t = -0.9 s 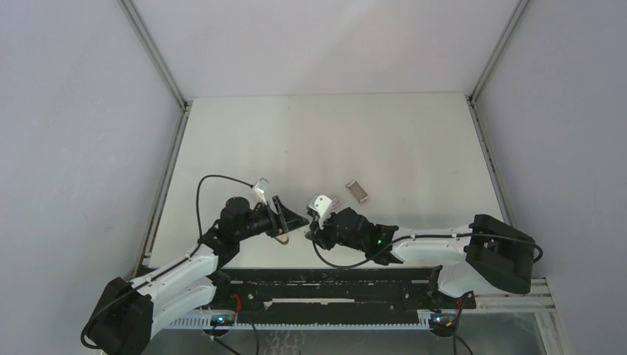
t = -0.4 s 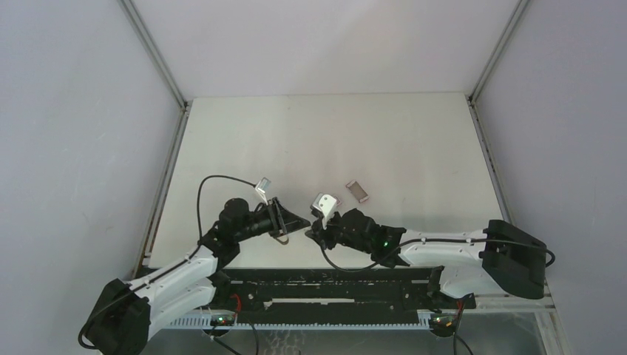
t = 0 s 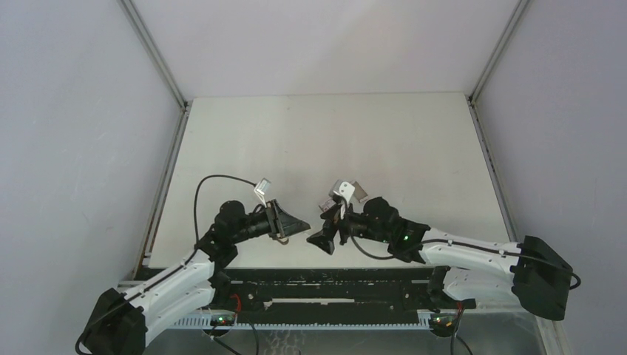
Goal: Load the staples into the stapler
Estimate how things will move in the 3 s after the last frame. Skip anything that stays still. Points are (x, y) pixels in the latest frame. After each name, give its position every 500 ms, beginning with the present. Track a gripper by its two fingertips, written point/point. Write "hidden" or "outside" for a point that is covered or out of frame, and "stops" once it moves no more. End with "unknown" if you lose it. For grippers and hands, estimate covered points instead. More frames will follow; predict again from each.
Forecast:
robot's left gripper: (306, 226)/(309, 225) (310, 234)/(313, 236) (312, 234)/(314, 236) (306, 229)/(310, 230) (300, 217)/(306, 217) (296, 212)/(308, 211) (286, 203)/(304, 203)
robot's right gripper: (307, 238)/(320, 217) (311, 260)/(314, 246) (312, 253)/(314, 248) (316, 245)/(325, 230) (330, 236)/(346, 222) (335, 234)/(353, 221) (337, 231)/(356, 219)

